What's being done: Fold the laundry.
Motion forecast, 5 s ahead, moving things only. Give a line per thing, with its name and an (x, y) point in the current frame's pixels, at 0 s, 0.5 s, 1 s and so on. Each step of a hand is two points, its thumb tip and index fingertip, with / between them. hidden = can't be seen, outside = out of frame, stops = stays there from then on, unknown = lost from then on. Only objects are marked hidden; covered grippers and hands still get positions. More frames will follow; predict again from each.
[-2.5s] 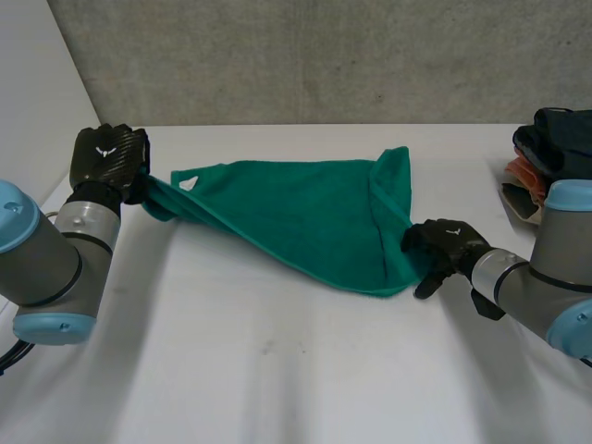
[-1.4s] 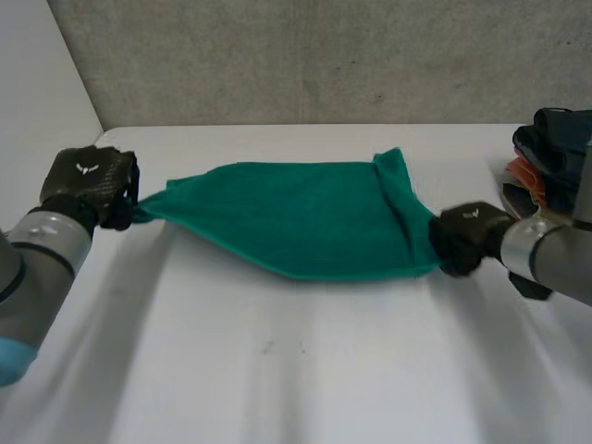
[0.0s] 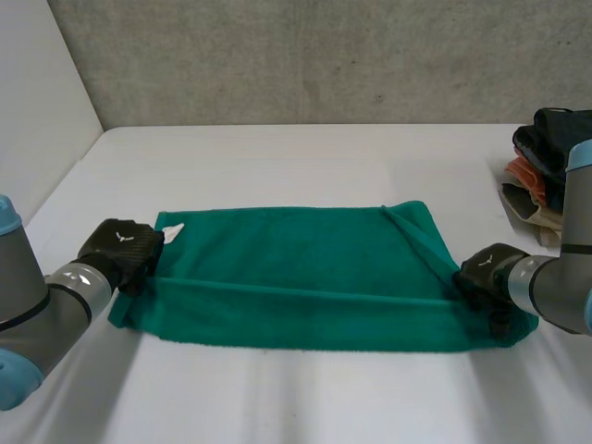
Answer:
green towel: (316, 281) (316, 280) (315, 278) (313, 281) (294, 138) (289, 129) (312, 256) (326, 294) (330, 279) (337, 276) (368, 279)
left robot hand: (136, 290)/(151, 271) (131, 289)/(147, 269) (130, 289)/(146, 269) (121, 311)/(141, 290) outside (151, 213)/(163, 178) (116, 293)/(136, 265) (118, 306)/(141, 270) (162, 237)/(178, 182) (168, 245)/(181, 167) (169, 243)/(181, 163)
right robot hand: (498, 332)/(462, 292) (501, 304)/(472, 258) (505, 300)/(484, 263) (530, 305)/(498, 276) outside (453, 209)/(434, 174) (508, 282)/(474, 247) (522, 308)/(486, 261) (486, 270)/(460, 201) (520, 335)/(490, 259) (578, 304)/(556, 259)

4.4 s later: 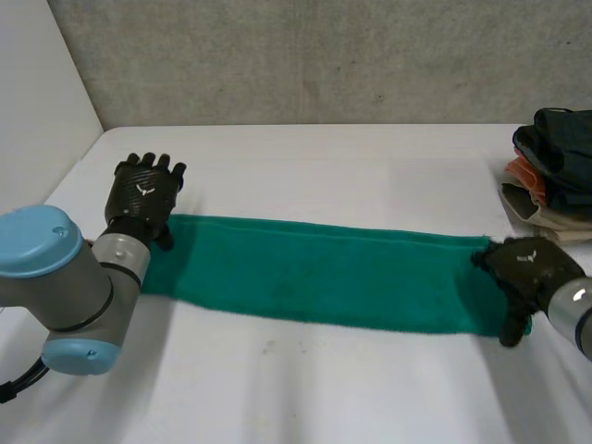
green towel: (331, 276) (362, 278) (333, 268) (291, 263) (291, 277) (338, 294) (313, 298) (312, 300) (311, 305) (308, 307) (304, 299)
left robot hand: (167, 245)/(180, 167) (169, 243)/(181, 163) (160, 235)/(171, 153) (167, 233)/(180, 148) (207, 245)/(227, 157) (210, 248)/(232, 158) (238, 259)/(257, 166) (267, 313)/(276, 239) (276, 298)/(287, 217) (279, 274)/(312, 179) (286, 279)/(331, 180)
right robot hand: (508, 341)/(476, 259) (567, 310)/(542, 259) (401, 293)/(380, 261) (256, 298)/(237, 271) (368, 321)/(352, 289) (430, 276)/(403, 235) (339, 289)/(303, 199) (351, 302)/(327, 224) (364, 301)/(341, 226) (354, 344)/(319, 263) (339, 350)/(305, 292)

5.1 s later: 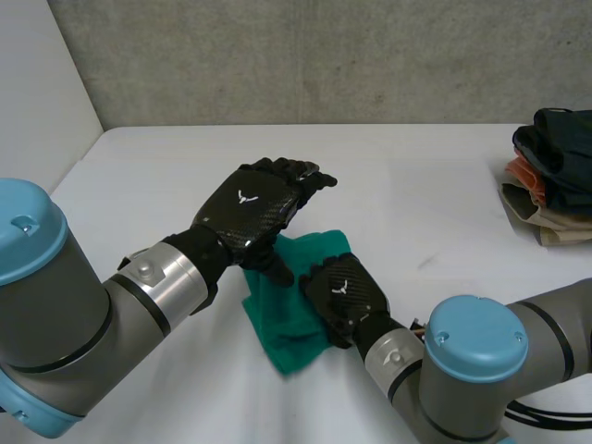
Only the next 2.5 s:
green towel: (303, 296) (352, 252) (553, 23) (570, 116) (577, 129) (579, 126)
left robot hand: (288, 280)/(332, 181) (281, 271)/(327, 170) (270, 264)/(312, 164) (273, 271)/(315, 171) (289, 275)/(341, 168) (301, 277)/(360, 166)
right robot hand: (338, 341)/(306, 291) (384, 265)/(360, 228) outside outside outside outside

